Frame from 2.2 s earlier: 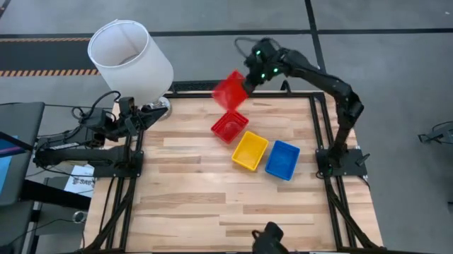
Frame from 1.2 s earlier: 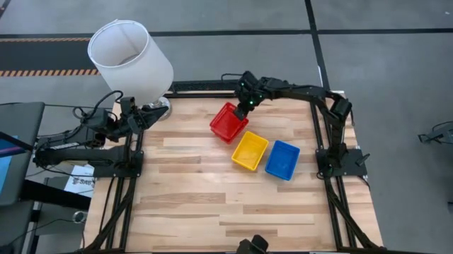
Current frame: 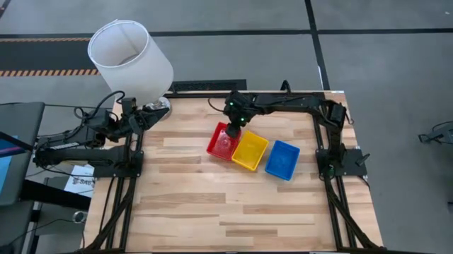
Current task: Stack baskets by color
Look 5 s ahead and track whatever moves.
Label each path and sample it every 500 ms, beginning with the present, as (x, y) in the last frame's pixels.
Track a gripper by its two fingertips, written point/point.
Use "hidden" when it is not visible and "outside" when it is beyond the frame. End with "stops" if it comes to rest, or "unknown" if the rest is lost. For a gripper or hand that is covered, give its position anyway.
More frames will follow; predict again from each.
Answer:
robot's left gripper: (168, 109)/(167, 111) (169, 110)/(167, 111) (169, 109)/(170, 112) (182, 126)/(181, 130) (178, 130)/(178, 136) (180, 135)/(180, 141) stops
robot's right gripper: (226, 132)/(229, 126) (228, 119)/(232, 112) (291, 100)/(293, 88) (299, 121)/(299, 112) (282, 142)/(281, 133) (281, 151)/(280, 141) (282, 151)/(281, 142) stops

